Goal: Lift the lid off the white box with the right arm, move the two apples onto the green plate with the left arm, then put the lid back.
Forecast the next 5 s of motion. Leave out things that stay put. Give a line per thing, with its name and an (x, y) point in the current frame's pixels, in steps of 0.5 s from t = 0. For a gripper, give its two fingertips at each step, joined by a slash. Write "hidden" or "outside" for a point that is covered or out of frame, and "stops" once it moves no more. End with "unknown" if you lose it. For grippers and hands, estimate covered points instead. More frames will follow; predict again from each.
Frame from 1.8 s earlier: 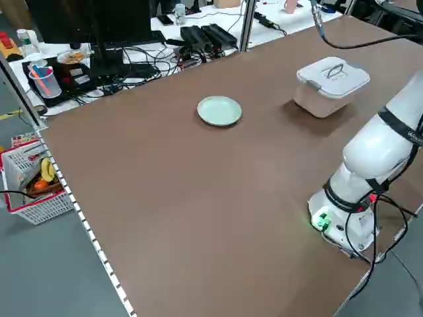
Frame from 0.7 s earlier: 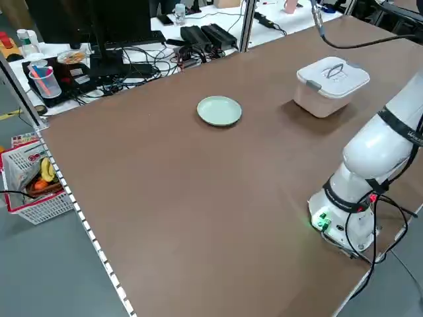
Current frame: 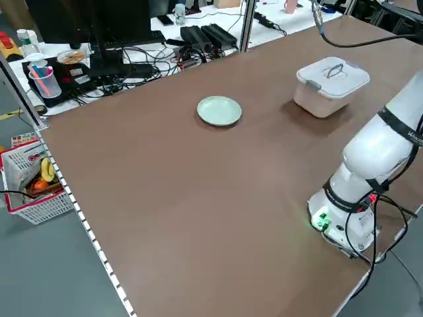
white lid with grey handle: (333, 77) (333, 77) (333, 77) (333, 77) (333, 77) (333, 77) (333, 77) (335, 70) (338, 58) (341, 42) (344, 29)
right gripper: outside (329, 39)/(346, 48) (328, 43)/(345, 52) (327, 50)/(344, 59) (326, 57)/(342, 67) (327, 62)/(340, 70) (330, 66)/(337, 70) (335, 61)/(339, 64) (342, 50)/(346, 52) (343, 34)/(347, 36) (344, 22)/(348, 23)

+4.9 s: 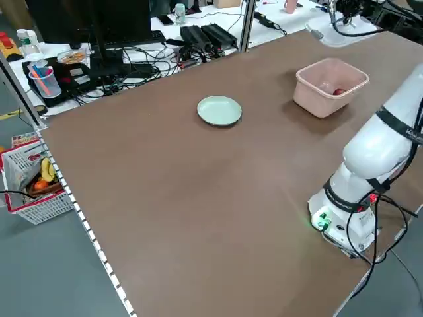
red apple: (339, 96) (339, 96) (339, 96) (339, 96) (339, 96) (339, 96) (339, 95) (339, 93) (319, 67) (298, 40) (263, 67)
left gripper: outside (327, 28)/(346, 22) (329, 45)/(349, 39) (332, 74)/(354, 68) (333, 88)/(354, 83) (334, 92)/(349, 90) (334, 95)/(346, 95) (336, 92)/(346, 91) (315, 64)/(325, 66) (295, 36)/(305, 40) (259, 64)/(271, 66)

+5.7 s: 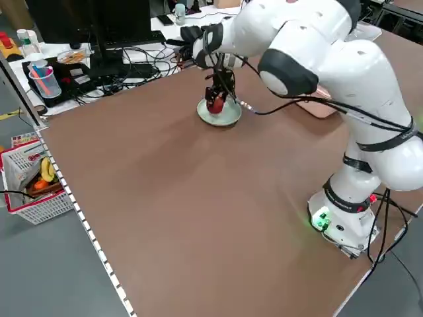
left gripper: (210, 103)/(223, 101) (231, 83)/(245, 82) (252, 64)/(268, 63) (278, 51)/(295, 51) (323, 63)/(342, 63) (328, 83)/(347, 83) (326, 93)/(345, 94) (328, 95)/(344, 96) (329, 97)/(344, 99) (327, 86)/(339, 88) (323, 71)/(334, 75)

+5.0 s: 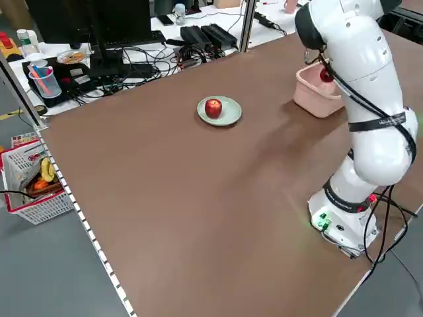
red apple with yellow top: (327, 75) (289, 78) (251, 81) (234, 88) (230, 98) (227, 106) stops
left gripper: (323, 71)/(334, 75) (284, 76)/(296, 76) (246, 81)/(258, 78) (228, 88)/(241, 84) (224, 96)/(239, 92) (220, 98)/(236, 94) (212, 75)/(229, 74) (204, 52)/(221, 54) (189, 48)/(211, 52) (189, 37)/(212, 41) (193, 24)/(217, 29)
right gripper: (349, 21)/(353, 23) (345, 21)/(349, 23) (342, 21)/(346, 23) (339, 29)/(343, 31) (337, 42)/(341, 45) (335, 54)/(339, 57) (334, 60)/(338, 63) (332, 66)/(336, 69) (332, 67)/(336, 70) (331, 66)/(338, 70) (329, 64)/(340, 70)

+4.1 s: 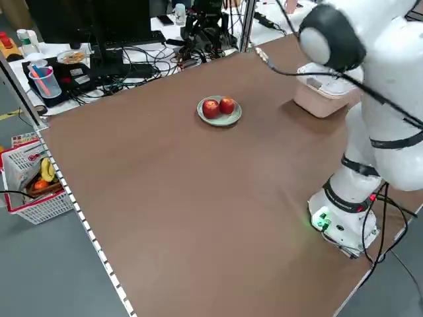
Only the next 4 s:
left gripper: (186, 48)/(209, 52) (190, 35)/(213, 39) (194, 22)/(218, 26) (197, 11)/(221, 16) outside outside outside outside outside

